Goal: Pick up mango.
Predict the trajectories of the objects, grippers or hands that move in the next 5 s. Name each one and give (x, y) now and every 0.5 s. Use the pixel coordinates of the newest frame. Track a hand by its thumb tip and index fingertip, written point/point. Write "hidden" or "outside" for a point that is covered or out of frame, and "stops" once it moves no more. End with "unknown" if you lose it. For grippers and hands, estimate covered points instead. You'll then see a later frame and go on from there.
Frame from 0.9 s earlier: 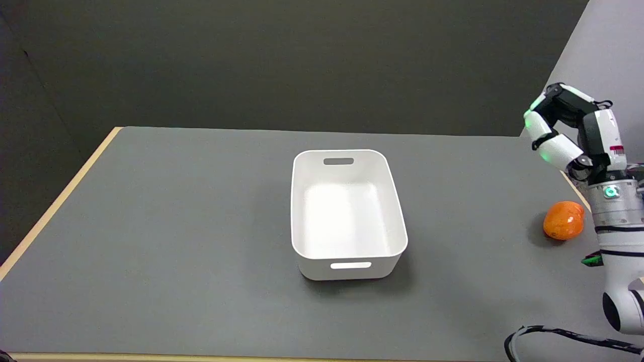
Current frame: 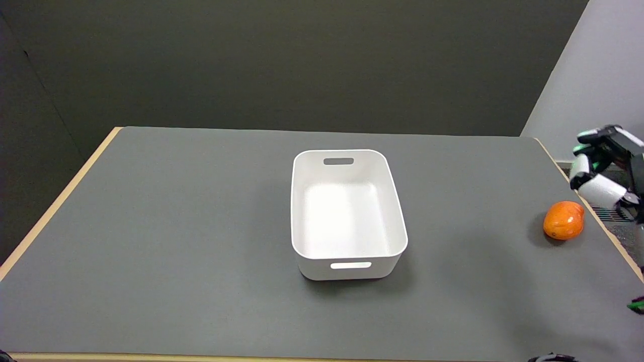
orange mango: (563, 220) (563, 220) (556, 217) (541, 212) (527, 207) (520, 205) (531, 207) (527, 216) (525, 213) (519, 215) (516, 203)
white five-fingered robot hand: (581, 158)/(577, 149) (573, 189)/(594, 180) (557, 201)/(586, 194) (535, 203)/(564, 195) (518, 200)/(546, 185) (505, 187)/(535, 162) (504, 191)/(532, 165) (507, 197)/(534, 173) (509, 210)/(536, 184) (503, 224)/(519, 196) (491, 217)/(509, 185)

